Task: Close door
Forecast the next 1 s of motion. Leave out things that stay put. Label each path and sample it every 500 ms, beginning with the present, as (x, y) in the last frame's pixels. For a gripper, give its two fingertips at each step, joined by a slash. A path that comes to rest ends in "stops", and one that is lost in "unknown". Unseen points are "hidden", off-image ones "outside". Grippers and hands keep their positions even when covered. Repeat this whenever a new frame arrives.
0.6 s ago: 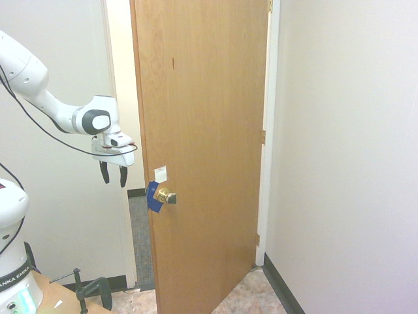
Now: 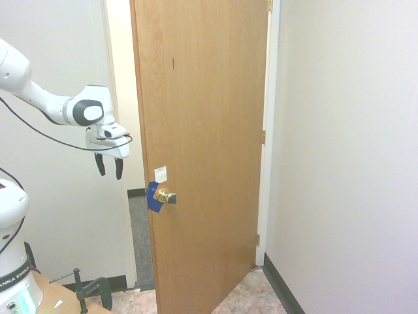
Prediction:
robot gripper: (103, 174)/(119, 178) (126, 167)/(140, 174) (155, 170)/(166, 178)

